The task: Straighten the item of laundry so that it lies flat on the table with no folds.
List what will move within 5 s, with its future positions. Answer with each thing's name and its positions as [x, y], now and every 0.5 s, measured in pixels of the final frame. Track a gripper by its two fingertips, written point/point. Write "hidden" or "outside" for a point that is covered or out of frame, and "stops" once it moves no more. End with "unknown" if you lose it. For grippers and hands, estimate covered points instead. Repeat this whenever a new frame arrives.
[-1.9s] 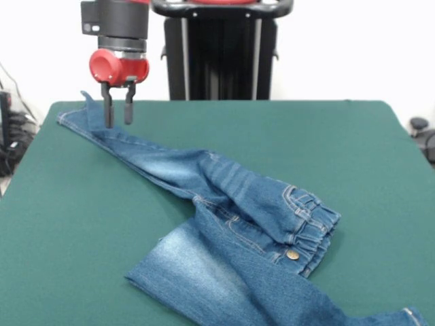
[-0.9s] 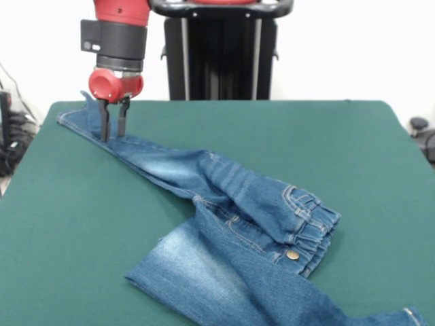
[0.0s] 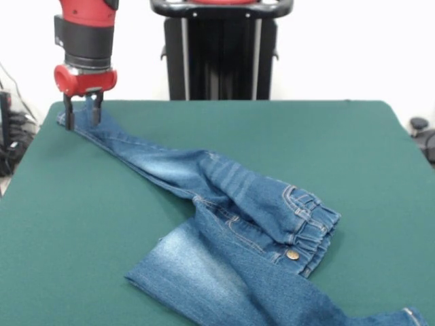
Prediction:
gripper: [97, 126]/[79, 130] [107, 122]/[88, 127] [117, 127]/[98, 132] [126, 131]/[108, 137] [128, 130]/[110, 136] [126, 127]/[108, 134] [133, 130]/[116, 137] [138, 133]/[123, 140] [139, 132]/[125, 140] [132, 133]/[118, 140] [130, 136]/[117, 143]

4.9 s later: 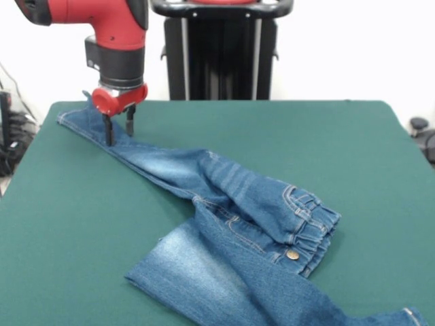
gripper: [131, 136]/[117, 143] [121, 140]/[121, 140] [121, 140]/[121, 140] [115, 124]/[115, 124] [126, 107]/[126, 107] [131, 107]/[131, 107] [137, 111]/[125, 117] [140, 113]/[127, 119] [142, 114]/[129, 120] [136, 111]/[120, 117] [132, 110]/[116, 115]

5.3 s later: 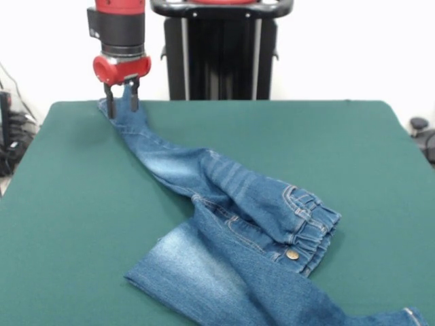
gripper: [136, 112]/[120, 117] [139, 115]/[123, 121] [135, 119]/[119, 124] [128, 121]/[112, 126] [133, 123]/[116, 129] [146, 126]/[131, 133] [146, 127]/[133, 133] [140, 130]/[140, 130] [143, 127]/[143, 127] [155, 121]/[155, 121] [152, 116]/[152, 116]

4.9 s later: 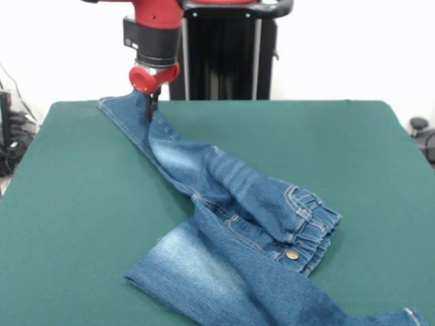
gripper: [154, 118]/[154, 118] [152, 114]/[152, 114] [169, 116]/[169, 116] [173, 115]/[173, 115] [157, 114]/[157, 114] [148, 113]/[145, 114] [145, 111]/[133, 115] [140, 106]/[126, 111] [138, 98]/[122, 103] [136, 97]/[121, 103] [141, 98]/[129, 105]

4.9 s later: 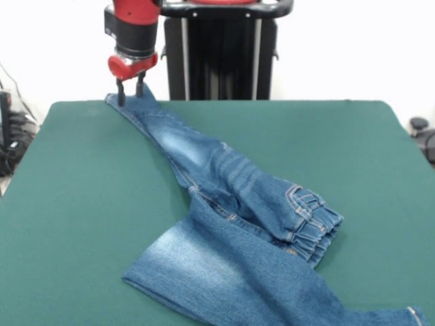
gripper: [139, 98]/[126, 104] [144, 100]/[133, 107] [140, 102]/[128, 109] [132, 107]/[120, 114] [131, 107]/[121, 115] [131, 108]/[121, 115] [131, 108]/[121, 115] [131, 108]/[121, 115] [129, 107]/[122, 114] [125, 106]/[116, 112] [121, 105]/[112, 111]

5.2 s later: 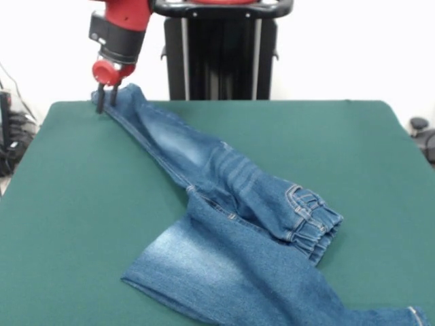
gripper: [111, 105]/[102, 111] [89, 107]/[79, 113] [83, 107]/[72, 112] [75, 107]/[63, 111] [59, 108]/[46, 111] [61, 103]/[44, 106] [89, 101]/[70, 104] [112, 113]/[92, 118] [110, 105]/[89, 109] [94, 93]/[73, 97] [79, 82]/[57, 85]

